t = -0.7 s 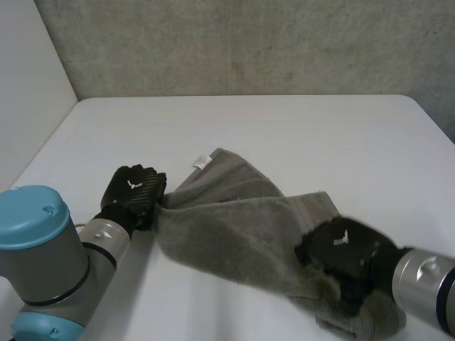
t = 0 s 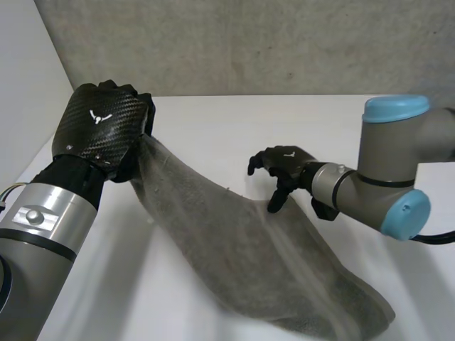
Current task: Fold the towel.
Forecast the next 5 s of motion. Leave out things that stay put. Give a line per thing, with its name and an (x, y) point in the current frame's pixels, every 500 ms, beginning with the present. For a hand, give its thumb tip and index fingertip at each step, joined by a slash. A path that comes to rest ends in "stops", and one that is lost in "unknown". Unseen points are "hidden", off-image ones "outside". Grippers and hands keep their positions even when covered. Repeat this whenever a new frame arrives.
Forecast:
grey towel: (262, 250) (260, 249) (248, 179) (233, 91) (225, 95) (230, 179) (233, 181) (234, 179) (235, 179) (237, 180) (240, 180)
left hand: (142, 143)/(151, 127) (140, 147)/(148, 132) (133, 108)/(138, 92) (125, 59)/(126, 41) (136, 104)/(139, 86) (158, 214)/(165, 196) (151, 210)/(159, 190) (150, 209)/(157, 183) (139, 220)/(151, 179) (132, 234)/(150, 192) (158, 225)/(167, 205)
right hand: (272, 209)/(250, 173) (254, 203)/(241, 184) (289, 142)/(281, 127) (338, 66)/(332, 53) (345, 99)/(339, 88) (326, 223)/(320, 201) (345, 233)/(344, 196) (348, 220)/(349, 195) (366, 200)/(367, 187) (378, 200)/(377, 186) (384, 197)/(384, 183)

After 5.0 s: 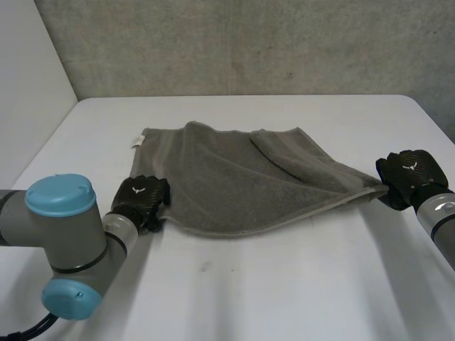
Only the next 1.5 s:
grey towel: (240, 180) (246, 192) (252, 204) (256, 212)
left hand: (158, 225)/(167, 205) (151, 207)/(159, 189) (144, 189)/(150, 173) (139, 178)/(145, 163)
right hand: (384, 197)/(384, 183) (380, 193)/(377, 181) (376, 189)/(370, 179) (374, 187)/(365, 178)

